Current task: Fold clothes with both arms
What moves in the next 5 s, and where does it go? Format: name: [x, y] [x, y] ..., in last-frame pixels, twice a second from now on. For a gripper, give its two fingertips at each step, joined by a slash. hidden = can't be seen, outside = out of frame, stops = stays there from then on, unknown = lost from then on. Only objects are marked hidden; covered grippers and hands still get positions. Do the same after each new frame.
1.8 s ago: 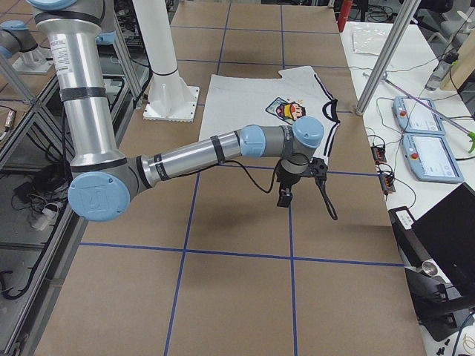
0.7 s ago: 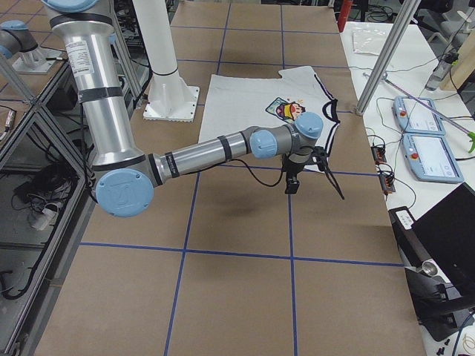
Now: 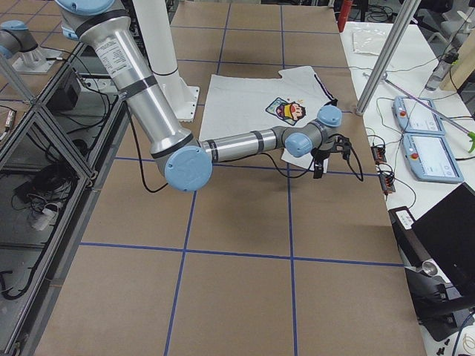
robot's right gripper: [316, 161]/[316, 177] [323, 157]/[323, 173] [325, 159]/[324, 173] [323, 163]/[322, 175] [322, 165]/[321, 174] [322, 168]/[321, 170] [322, 164]/[322, 164] [316, 143]/[316, 143] [313, 123]/[313, 123] [316, 124]/[316, 124] [318, 125]/[318, 126]

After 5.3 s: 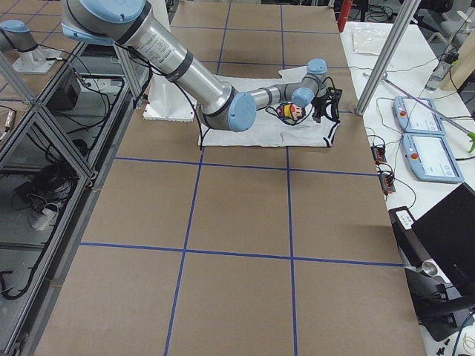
robot's left gripper: outside/[276, 2] outside/[287, 2] [295, 20]/[294, 26] [300, 42]/[301, 46] [305, 54]/[307, 59] [307, 61]/[309, 66] [307, 65]/[308, 69] [306, 66]/[308, 69] [307, 67]/[308, 69] [309, 68]/[309, 68] [312, 72]/[312, 72]
robot's right gripper: [320, 118]/[319, 123] [325, 103]/[320, 117] [312, 113]/[307, 129] [304, 120]/[298, 138] [302, 123]/[296, 141] stops

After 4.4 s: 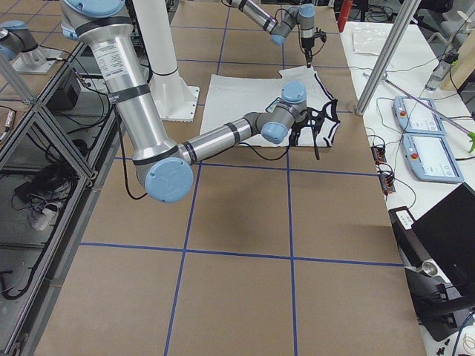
robot's left gripper: [309, 68]/[309, 68] [313, 70]/[313, 70] [312, 83]/[312, 84] [315, 88]/[315, 88] [316, 88]/[316, 88] [308, 81]/[310, 85] [288, 67]/[288, 69] [272, 52]/[271, 53] [269, 49]/[267, 50] stops
robot's right gripper: [302, 126]/[296, 144] [302, 126]/[295, 144] [302, 127]/[295, 145] [302, 128]/[295, 146] [302, 127]/[295, 145] [292, 128]/[285, 145] [264, 126]/[257, 142] [246, 124]/[236, 138] [227, 129]/[215, 141] [214, 129]/[201, 140] [210, 133]/[197, 143]

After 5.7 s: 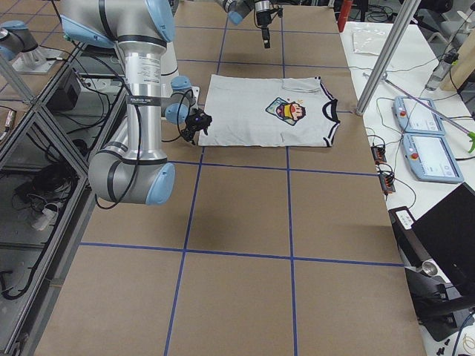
robot's left gripper: [269, 49]/[267, 49] [268, 49]/[267, 49] [268, 49]/[267, 49] [266, 50]/[267, 50] [249, 57]/[252, 58] [231, 66]/[235, 69] [218, 70]/[222, 75] [210, 73]/[214, 78] [211, 73]/[214, 78] stops
robot's right gripper: [206, 135]/[195, 144] [205, 138]/[195, 145] [202, 142]/[199, 144] [201, 138]/[201, 138] [198, 131]/[198, 131] stops

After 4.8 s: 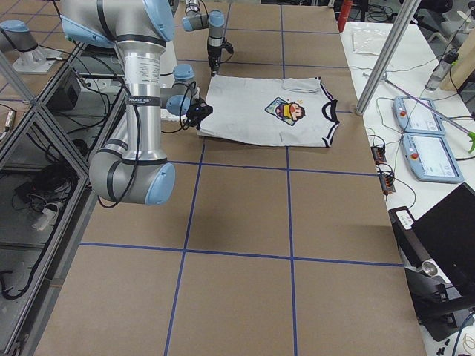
white printed T-shirt: [268, 111] [266, 110] [264, 109] [268, 109] [277, 110] [287, 111] [291, 111] [294, 110] [296, 110] stops
robot's left gripper: [213, 76]/[214, 77] [212, 74]/[212, 74] [209, 66]/[209, 66] [216, 59]/[217, 60] [252, 64]/[252, 64] [281, 64]/[281, 64] [299, 65]/[299, 65] [311, 68]/[311, 68] [315, 66]/[315, 66] [316, 67]/[316, 68] [318, 64]/[320, 66]
robot's right gripper: [199, 129]/[199, 129] [199, 127]/[198, 127] [194, 125]/[194, 125] [205, 123]/[205, 123] [240, 116]/[240, 117] [275, 123]/[275, 123] [301, 129]/[300, 129] [316, 133]/[316, 133] [323, 136]/[323, 136] [324, 136]/[323, 136] [325, 132]/[323, 134]

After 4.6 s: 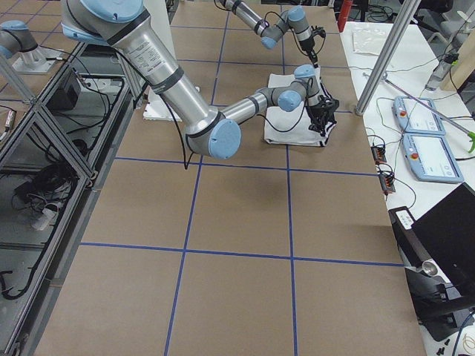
white printed T-shirt: [298, 110] [299, 110] [299, 111] [299, 111] [299, 111] [299, 111] [289, 114] [267, 122] [243, 126] [227, 128] [227, 128]
robot's left gripper: [316, 67]/[316, 68] [319, 63]/[320, 65] [321, 58]/[323, 61] [321, 58]/[323, 60] [321, 57]/[323, 60] [321, 57]/[323, 60] [321, 57]/[323, 60] [311, 57]/[313, 59] [299, 59]/[302, 60] [269, 68]/[272, 69] [243, 84]/[248, 86]
robot's right gripper: [324, 136]/[323, 136] [325, 130]/[322, 133] [307, 123]/[302, 130] [282, 129]/[275, 136] [272, 135]/[266, 141] [270, 138]/[264, 144] [263, 136]/[263, 136] [226, 130]/[225, 131] [182, 120]/[182, 120] [183, 116]/[176, 121] [237, 109]/[224, 120]

